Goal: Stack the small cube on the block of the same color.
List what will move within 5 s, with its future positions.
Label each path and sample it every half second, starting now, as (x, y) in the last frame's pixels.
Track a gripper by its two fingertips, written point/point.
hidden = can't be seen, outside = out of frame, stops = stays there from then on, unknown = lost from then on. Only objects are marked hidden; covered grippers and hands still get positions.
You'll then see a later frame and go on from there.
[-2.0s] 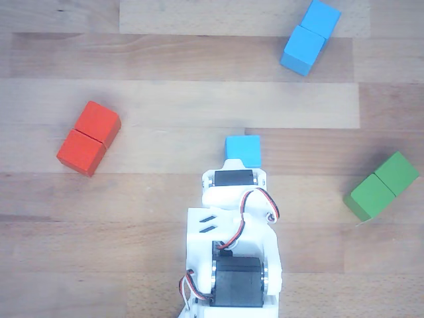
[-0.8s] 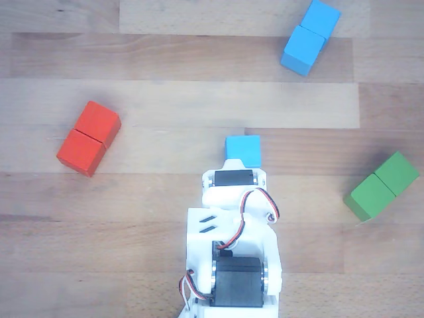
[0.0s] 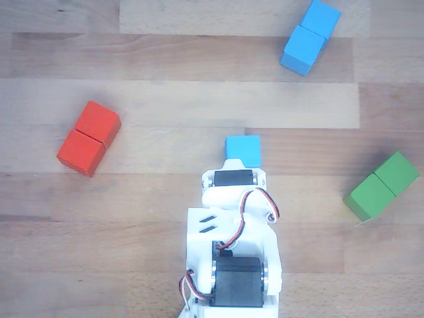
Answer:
white robot gripper: (233, 160)/(234, 168) (233, 164)/(234, 172) (238, 110)/(239, 118) (237, 133)/(238, 141) (235, 136)/(237, 158) (231, 79)/(237, 159) (229, 107)/(238, 172) (237, 121)/(242, 169) (244, 135)/(246, 166) (248, 113)/(249, 144) (251, 90)/(251, 123)

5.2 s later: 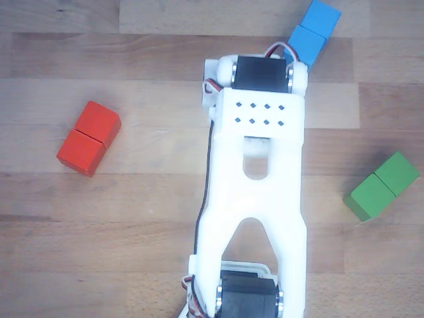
white robot gripper: (252, 81)/(252, 114) (284, 25)/(282, 57) (304, 16)/(300, 47) (314, 18)/(310, 50) (314, 18)/(309, 53) (315, 8)/(309, 54) (344, 4)/(333, 58) (388, 14)/(368, 68) (395, 37)/(372, 85) (325, 83)/(312, 115) (231, 134)/(233, 147)

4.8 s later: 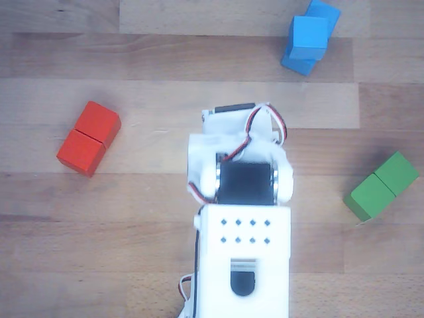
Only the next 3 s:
white robot gripper: (234, 126)/(236, 140) (228, 147)/(229, 156) (227, 149)/(228, 157) (226, 150)/(227, 159) (225, 152)/(226, 161) (229, 152)/(230, 161) (232, 152)/(233, 161)

